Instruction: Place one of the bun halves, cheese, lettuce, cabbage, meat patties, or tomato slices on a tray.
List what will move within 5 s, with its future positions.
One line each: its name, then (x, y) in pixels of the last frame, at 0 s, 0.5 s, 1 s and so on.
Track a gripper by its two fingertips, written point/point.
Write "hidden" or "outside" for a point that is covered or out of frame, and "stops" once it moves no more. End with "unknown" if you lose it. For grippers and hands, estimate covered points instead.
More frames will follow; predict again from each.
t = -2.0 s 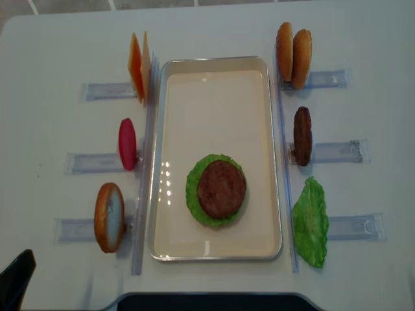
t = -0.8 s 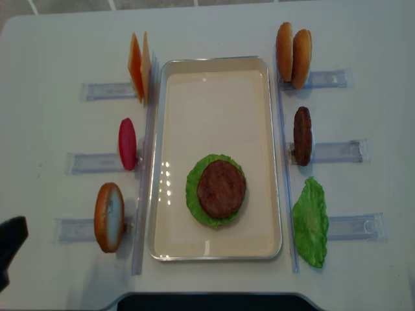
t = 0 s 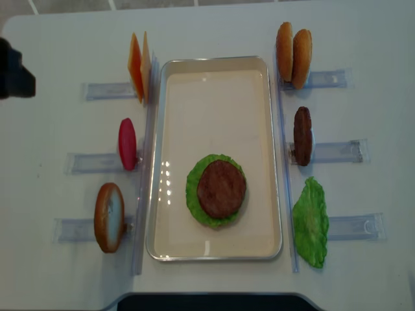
black robot gripper: (0, 93)/(34, 89) (15, 42)/(48, 40) (41, 14)/(69, 11) (52, 9)/(78, 5) (89, 16)/(115, 15) (116, 25)/(141, 26) (126, 36)/(150, 37) (136, 47)/(159, 48) (141, 54)/(165, 56) (141, 58)/(164, 61) (142, 59)/(163, 62)

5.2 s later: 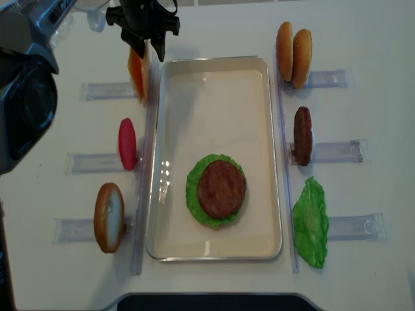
orange cheese slice: (146, 68) (150, 70) (150, 70) (150, 70) (149, 56) (160, 41) (173, 26) (176, 50) (187, 104) (219, 141) (227, 169)
black robot gripper: (142, 59)/(162, 62) (147, 60)/(160, 62) (150, 60)/(158, 62) (152, 60)/(156, 62) (149, 40)/(152, 41) (156, 23)/(160, 24) (166, 8)/(171, 8) (169, 31)/(173, 31) (180, 87)/(185, 85) (212, 126)/(216, 124) (219, 155)/(224, 152)

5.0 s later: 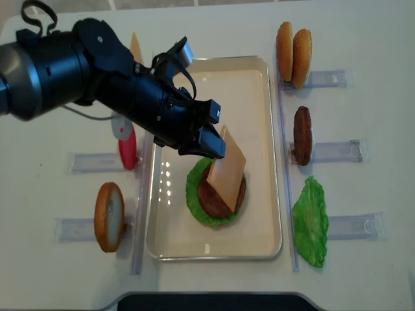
orange cheese slice: (226, 169) (227, 173) (224, 175) (222, 175) (220, 177) (218, 181) (216, 185) stops
black robot gripper: (219, 154)/(224, 152) (219, 159)/(223, 156) (215, 161)/(219, 159) (213, 163)/(217, 160) (207, 165)/(218, 161) (196, 170)/(215, 165) (182, 176)/(209, 172) (157, 162)/(188, 164) (119, 135)/(150, 137) (78, 107)/(111, 107) (42, 88)/(77, 86)

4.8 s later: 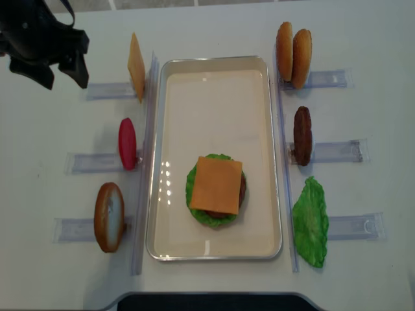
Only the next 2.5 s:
black robot gripper: (51, 87)/(85, 86) (23, 99)/(60, 97) (0, 153)/(39, 150) (0, 228)/(29, 224) (0, 253)/(19, 249) (0, 253)/(18, 250)

